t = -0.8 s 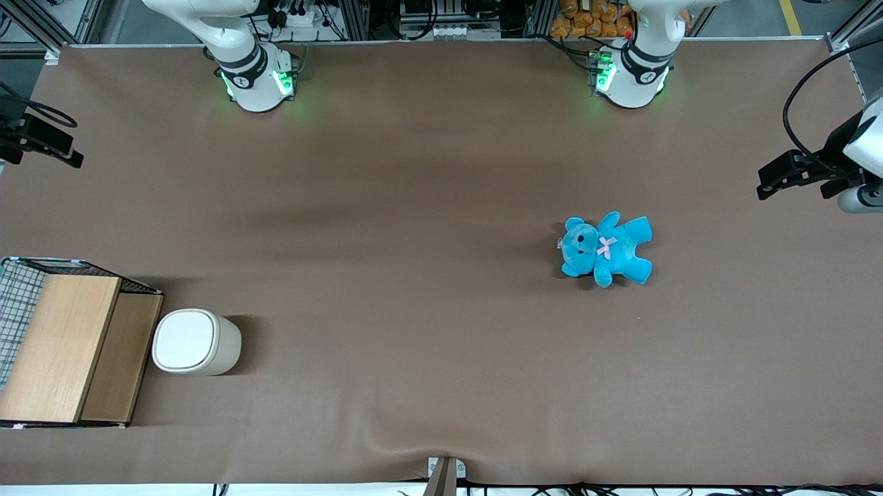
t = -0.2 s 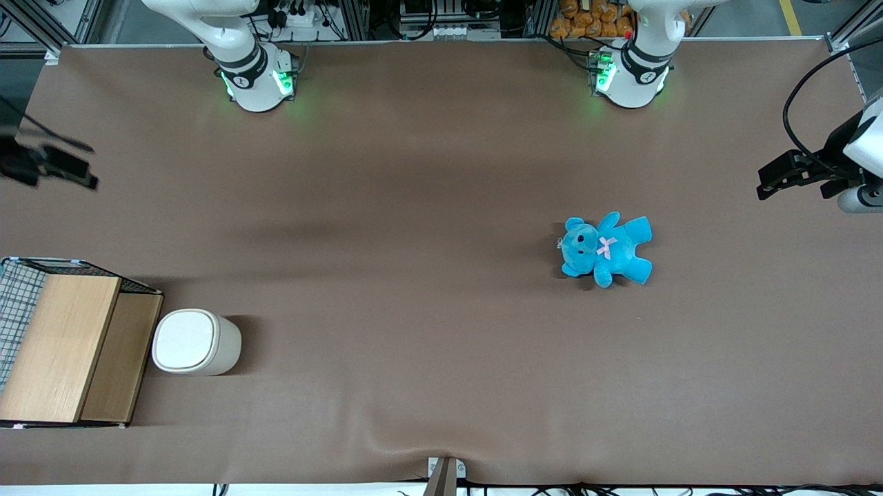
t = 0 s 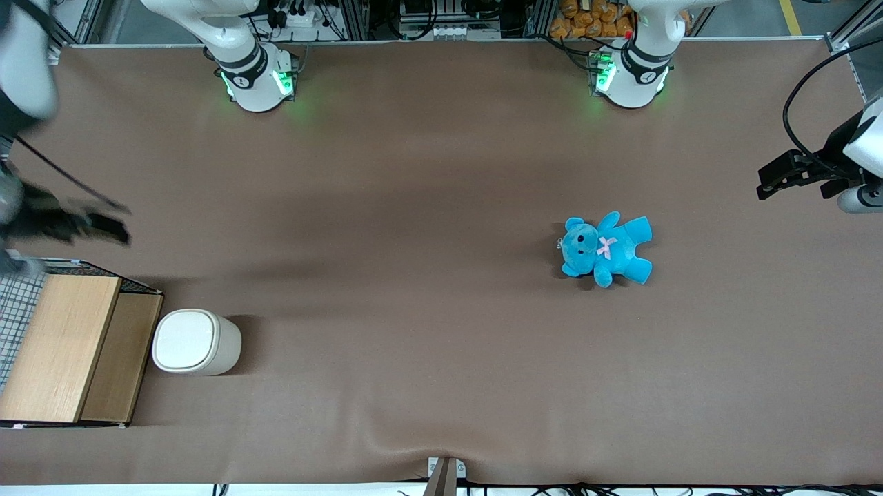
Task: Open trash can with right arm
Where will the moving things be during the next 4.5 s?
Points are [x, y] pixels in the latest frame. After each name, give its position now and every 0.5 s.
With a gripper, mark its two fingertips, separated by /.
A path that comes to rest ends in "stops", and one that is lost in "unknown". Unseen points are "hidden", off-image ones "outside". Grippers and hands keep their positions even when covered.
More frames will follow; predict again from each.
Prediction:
gripper: [78, 241]/[129, 242] [127, 314]/[163, 314] [154, 332]/[155, 332] [165, 338]/[165, 338] [163, 338]/[163, 338] [134, 306]/[135, 305] [96, 218]/[97, 218] [78, 159]/[87, 159] [45, 141]/[94, 143] [24, 146]/[81, 149]

